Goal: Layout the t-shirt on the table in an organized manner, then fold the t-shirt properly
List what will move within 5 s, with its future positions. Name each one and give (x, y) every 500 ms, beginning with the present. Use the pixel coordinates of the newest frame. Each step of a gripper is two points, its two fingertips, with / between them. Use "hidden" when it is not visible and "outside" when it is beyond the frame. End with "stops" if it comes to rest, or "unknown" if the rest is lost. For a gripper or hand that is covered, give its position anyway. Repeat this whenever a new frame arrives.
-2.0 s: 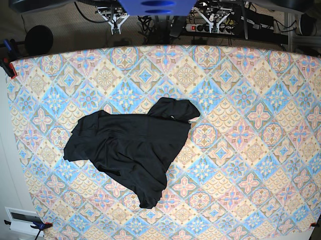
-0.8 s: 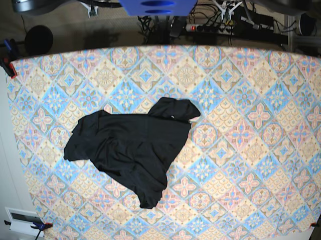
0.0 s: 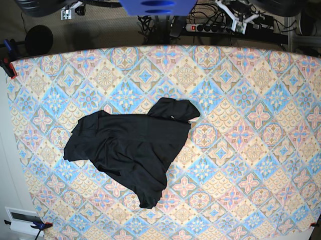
black long-sleeved t-shirt: (132, 145) (132, 145) (132, 145) (132, 145) (138, 146) (185, 146) (220, 145) (227, 144) (229, 145) (231, 148) (234, 144)
robot's left gripper: (228, 25)/(228, 25) (231, 56)/(231, 56) (218, 113)/(217, 113) (187, 141)/(179, 139) (174, 136)/(173, 136) (244, 162)/(243, 162) (272, 154)/(263, 158) (223, 125)/(212, 125) (196, 128)/(195, 128) (235, 170)/(234, 170) outside
robot's right gripper: (82, 11)/(82, 11) (77, 29)/(77, 29) (80, 50)/(80, 50) (83, 56)/(83, 56) (84, 58)/(84, 58) (85, 68)/(85, 68) (101, 75)/(101, 75) (103, 77)/(103, 77) (103, 77)/(103, 77) (105, 94)/(105, 94) (138, 102)/(134, 103)

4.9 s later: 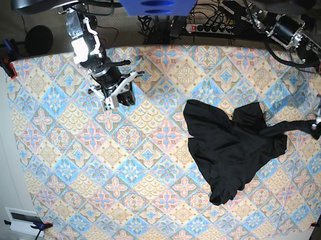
black long-sleeved t-shirt: (234, 145) (235, 142) (237, 141) (237, 141) (237, 141) (237, 141) (237, 141) (237, 141) (237, 142) (243, 143) (254, 143)
robot's left gripper: outside/(320, 137) (304, 86)/(303, 87) (257, 110)/(250, 111) (212, 111)/(204, 112) (211, 124)/(211, 124) (309, 134)/(309, 134) (243, 114)/(237, 116) (221, 114)/(212, 118) (205, 121)/(197, 124) (231, 136)/(230, 137) (312, 126)/(312, 127)
robot's right gripper: (133, 100)/(129, 101) (155, 102)/(151, 104) (152, 99)/(148, 101) (151, 100)/(147, 102) (149, 103)/(144, 105) (148, 100)/(144, 102) (151, 102)/(147, 104) (152, 102)/(147, 104) (152, 103)/(147, 104) (151, 103)/(147, 104) (156, 102)/(151, 104)

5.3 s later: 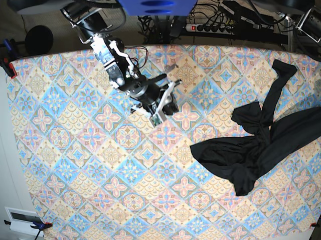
black long-sleeved t-shirt: (262, 140) (267, 136) (268, 135) (269, 134) (269, 134) (265, 134) (243, 132) (224, 131) (218, 132) stops
robot's left gripper: outside outside (320, 98)/(316, 104) (284, 125)/(276, 129) (260, 158)/(251, 162) (243, 158)/(234, 161) (198, 158)/(197, 158) (151, 129)/(150, 128) (211, 149)/(199, 149) (228, 141)/(217, 142) (235, 137)/(223, 138)
robot's right gripper: (177, 105)/(173, 107) (191, 128)/(186, 130) (202, 145)/(193, 150) (205, 150)/(197, 156) (201, 137)/(193, 142) (186, 138)/(178, 143) (159, 143)/(150, 146) (113, 146)/(105, 149) (132, 126)/(124, 130) (167, 136)/(159, 141) (179, 135)/(171, 140)

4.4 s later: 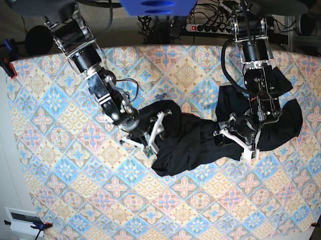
black long-sleeved t-shirt: (218, 132) (218, 132) (218, 132) (218, 132) (218, 132) (218, 132) (219, 133) (210, 136) (187, 145) (183, 145) (183, 146)
robot's left gripper: (226, 143)/(215, 144) (235, 137)/(223, 138) (234, 137)/(223, 139) (239, 140)/(228, 141) (238, 138)/(227, 139) (238, 135)/(226, 136) (238, 135)/(227, 137) (259, 137)/(248, 140) (260, 138)/(249, 141) (250, 143)/(238, 142) (219, 123)/(208, 116)
robot's right gripper: (163, 133)/(155, 137) (177, 136)/(169, 141) (173, 138)/(173, 138) (138, 158)/(136, 159) (179, 141)/(168, 146) (179, 138)/(168, 145) (175, 148)/(175, 148) (128, 168)/(127, 168) (78, 189)/(78, 189) (88, 166)/(80, 165) (98, 156)/(89, 156)

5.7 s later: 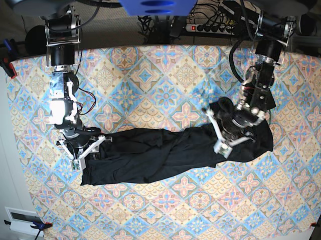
black long-sleeved t-shirt: (183, 148) (186, 150) (190, 152) (192, 154) (192, 154) (200, 157) (207, 160) (209, 161) stops
robot's left gripper: (213, 138)/(213, 137) (280, 211)/(279, 211) (274, 220)/(268, 222) (271, 160)/(261, 160) (257, 143)/(247, 144) (294, 192)/(294, 193) outside (290, 163)/(280, 168) (265, 127)/(256, 130) (256, 114)/(247, 117) (256, 113)/(247, 117)
robot's right gripper: (99, 154)/(90, 155) (99, 154)/(90, 154) (110, 150)/(101, 151) (110, 151)/(101, 152) (117, 148)/(109, 150) (119, 136)/(110, 138) (129, 136)/(120, 139) (137, 140)/(129, 143) (145, 147)/(134, 156) (164, 140)/(154, 152) (164, 143)/(158, 150)

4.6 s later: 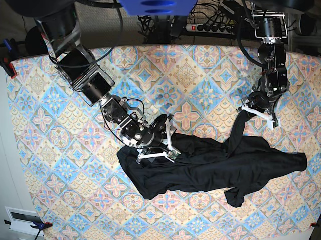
black long-sleeved t-shirt: (211, 161) (211, 161) (211, 161) (209, 160) (202, 157) (192, 153) (188, 150) (188, 146) stops
robot's left gripper: (256, 113)/(247, 117) (256, 114)/(247, 117) (256, 113)/(247, 117) (256, 114)/(247, 117) (258, 114)/(249, 116) (244, 105)/(242, 105) (235, 89)/(234, 88) (229, 34)/(229, 33) (244, 77)/(244, 77) (251, 99)/(244, 97) (251, 98)/(244, 97)
robot's right gripper: (168, 137)/(158, 149) (162, 148)/(156, 154) (154, 146)/(147, 152) (144, 154)/(144, 154) (123, 125)/(123, 126) (103, 119)/(102, 120) (108, 115)/(104, 118) (108, 115)/(104, 117) (106, 140)/(101, 142) (101, 148)/(91, 151) (106, 150)/(96, 153)

